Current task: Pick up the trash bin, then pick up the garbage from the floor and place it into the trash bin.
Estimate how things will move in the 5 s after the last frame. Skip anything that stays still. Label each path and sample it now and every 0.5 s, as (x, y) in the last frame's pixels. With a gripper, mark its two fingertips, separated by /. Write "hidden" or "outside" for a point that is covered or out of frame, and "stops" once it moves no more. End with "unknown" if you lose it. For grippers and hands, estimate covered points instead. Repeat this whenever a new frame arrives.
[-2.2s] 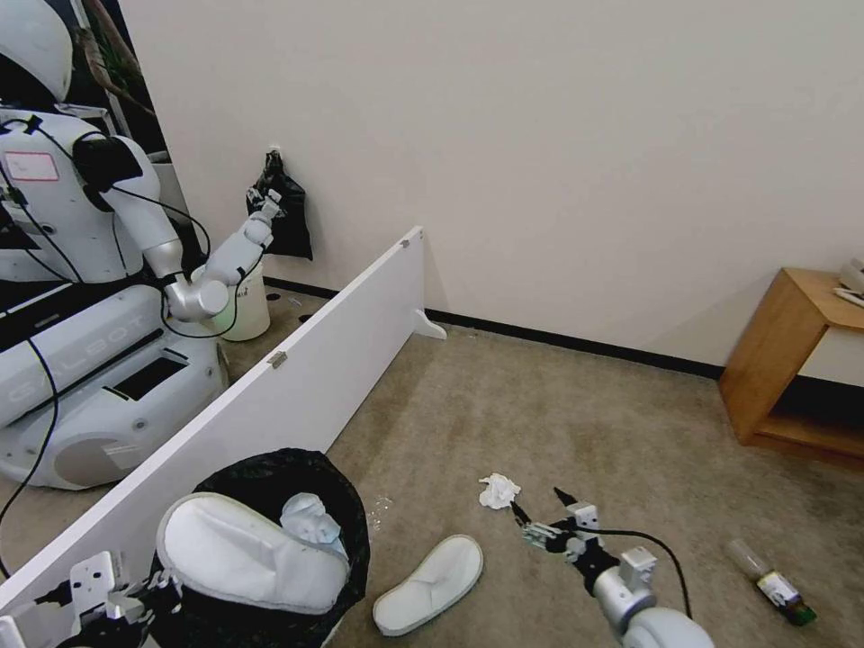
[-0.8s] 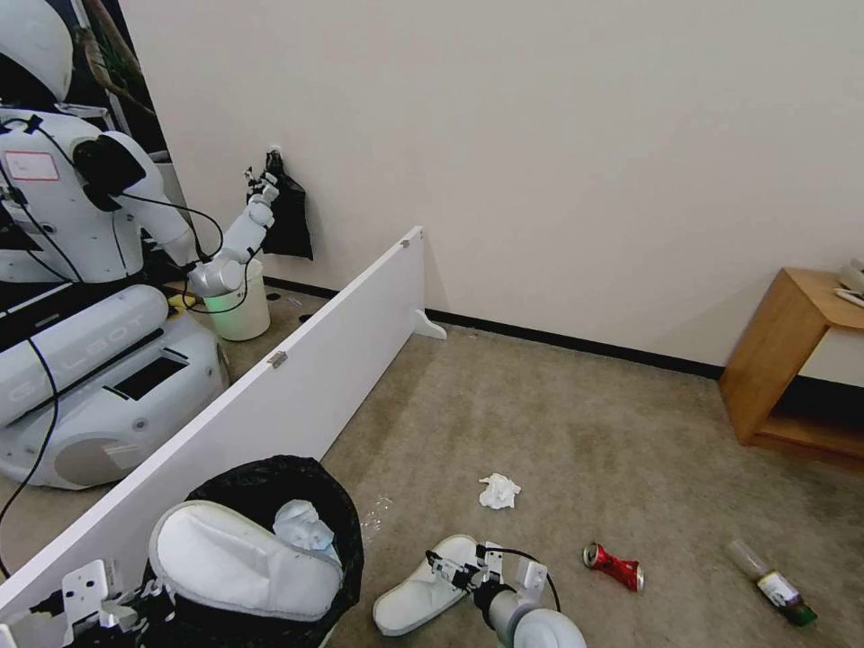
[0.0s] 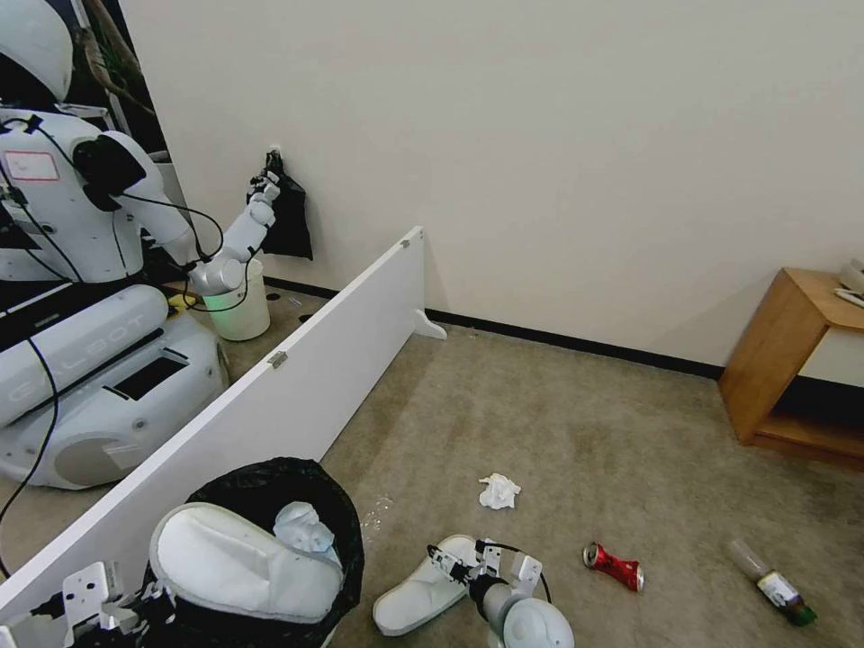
trash bin with black liner: (254, 566) (252, 565) (252, 564) (254, 563) (263, 559) (272, 554) (283, 549) (302, 542) (313, 538) stops
white slipper: (429, 586) (429, 586) (429, 586) (437, 578) (483, 523) (529, 468) (558, 410) (522, 341) (472, 321) (400, 374) (327, 427)
robot's left gripper: (171, 573)/(173, 572) (170, 572)/(171, 571) (170, 570)/(172, 569) (170, 570)/(172, 569) (172, 568)/(173, 567) (176, 574)/(178, 573) (203, 543)/(205, 543) (224, 512)/(226, 512) (243, 517)/(245, 517) stops
robot's right gripper: (465, 572)/(429, 551) (470, 579)/(435, 557) (460, 575)/(435, 560) (450, 571)/(444, 567) (455, 566)/(454, 566) (511, 530)/(511, 530) (585, 402)/(585, 402) (594, 306)/(594, 306) (468, 303)/(468, 303) (361, 334)/(361, 334) (329, 401)/(328, 402)

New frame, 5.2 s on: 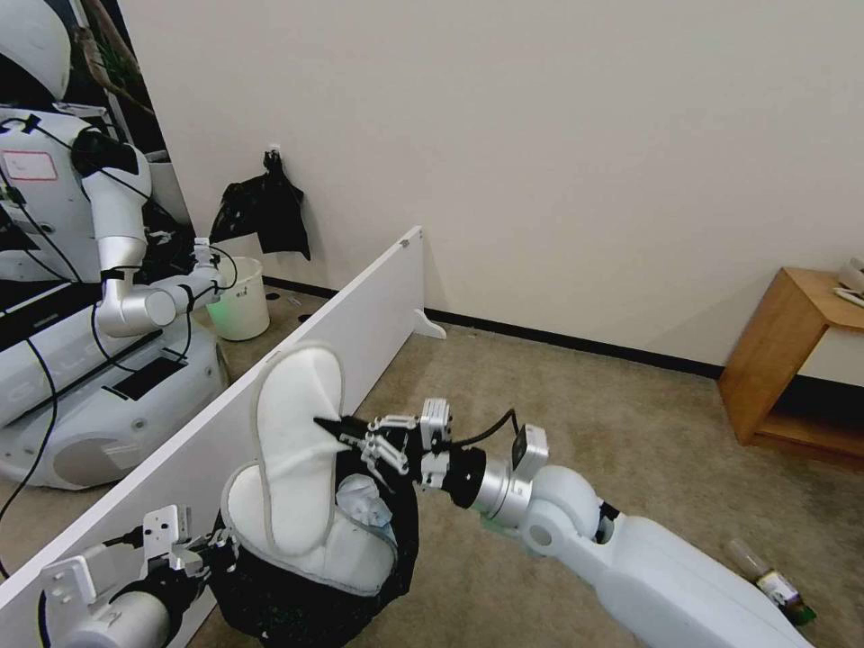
white slipper: (298, 448) (301, 476) (304, 504) (306, 519) (302, 521) (305, 508) (302, 501) (299, 502) (295, 501) (294, 500) (292, 509)
robot's right gripper: (323, 425)/(323, 426) (318, 471)/(318, 472) (323, 484)/(323, 484) (330, 493)/(329, 494) (326, 498)/(326, 499) (331, 474)/(316, 508) (364, 434)/(336, 499) (410, 415)/(382, 478) (563, 354)/(519, 393) (673, 420)/(609, 441) (690, 503)/(620, 519)

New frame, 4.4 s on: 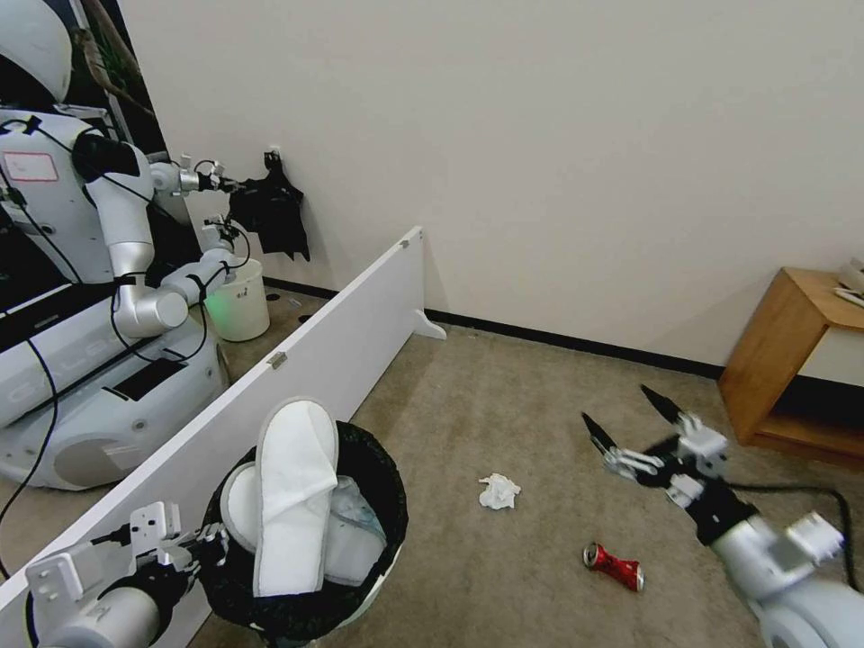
crushed red can: (613, 567) (613, 567) (613, 567) (613, 567) (612, 567) (609, 565) (602, 562) (592, 557) (582, 552) (575, 548) (568, 545)
robot's right gripper: (657, 403)/(596, 428) (695, 493)/(624, 508) (676, 534)/(608, 548) (667, 542)/(600, 556) (665, 547)/(598, 561) (665, 551)/(598, 565) (663, 551)/(596, 565) (658, 554)/(591, 568) (672, 561)/(603, 570) (668, 565)/(601, 575) (673, 570)/(605, 578)

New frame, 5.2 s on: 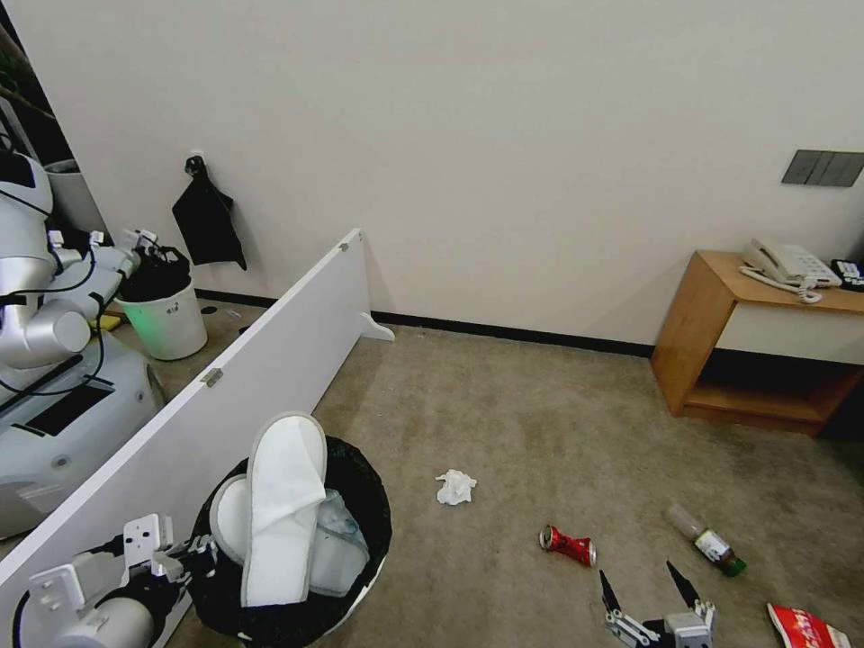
crushed red can: (568, 545) (568, 545) (568, 545) (570, 556) (573, 573) (579, 592) (585, 612) (589, 622) stops
robot's right gripper: (671, 571)/(604, 579) (670, 572)/(603, 579) (668, 572)/(601, 579) (669, 571)/(602, 579) (671, 568)/(604, 577) (670, 566)/(604, 575) (669, 564)/(603, 574) (660, 559)/(596, 570) (644, 549)/(582, 563) (658, 555)/(600, 574) (669, 568)/(619, 598)

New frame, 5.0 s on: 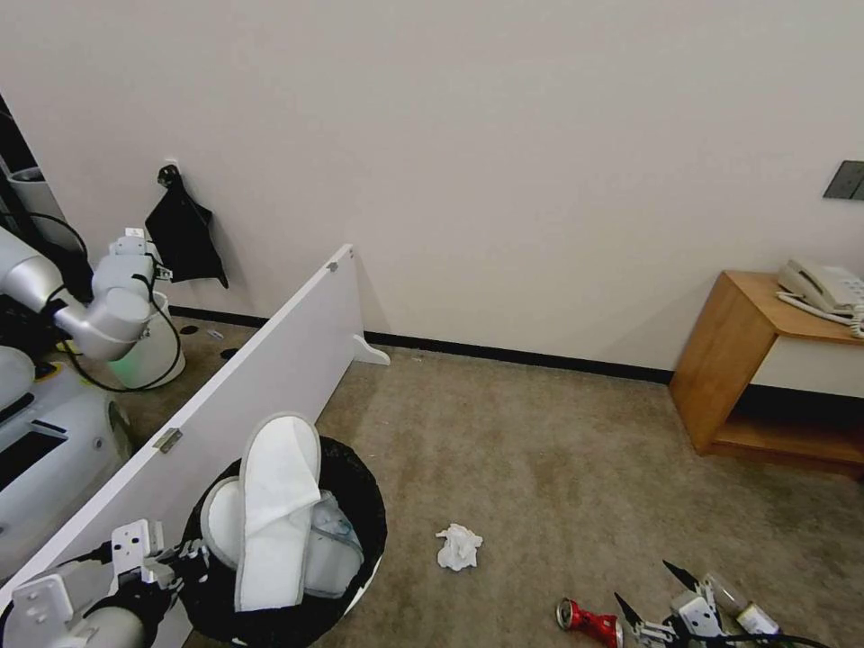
crushed red can: (589, 622) (589, 622) (589, 622) (589, 622) (589, 622) (589, 622) (589, 622) (588, 622) (586, 621) (587, 613) (588, 603)
robot's right gripper: (669, 568)/(619, 598) (665, 588)/(621, 625) (624, 592)/(587, 632) (612, 598)/(577, 637) (597, 603)/(562, 639) (594, 608)/(559, 642) (595, 600)/(559, 632) (587, 604)/(567, 623) (580, 611)/(570, 621) (588, 578)/(588, 578) (598, 539)/(598, 540)

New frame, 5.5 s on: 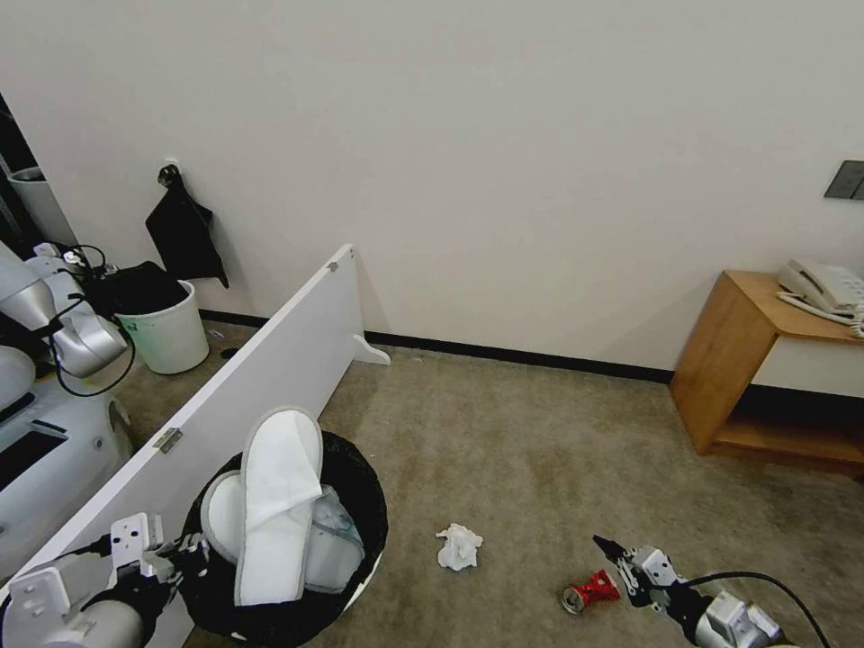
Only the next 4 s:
robot's right gripper: (599, 543)/(599, 543) (606, 542)/(591, 556) (616, 549)/(580, 581) (580, 558)/(541, 587) (588, 570)/(548, 593) (591, 582)/(551, 606) (592, 583)/(552, 606) (592, 583)/(553, 605) (585, 585)/(554, 601)

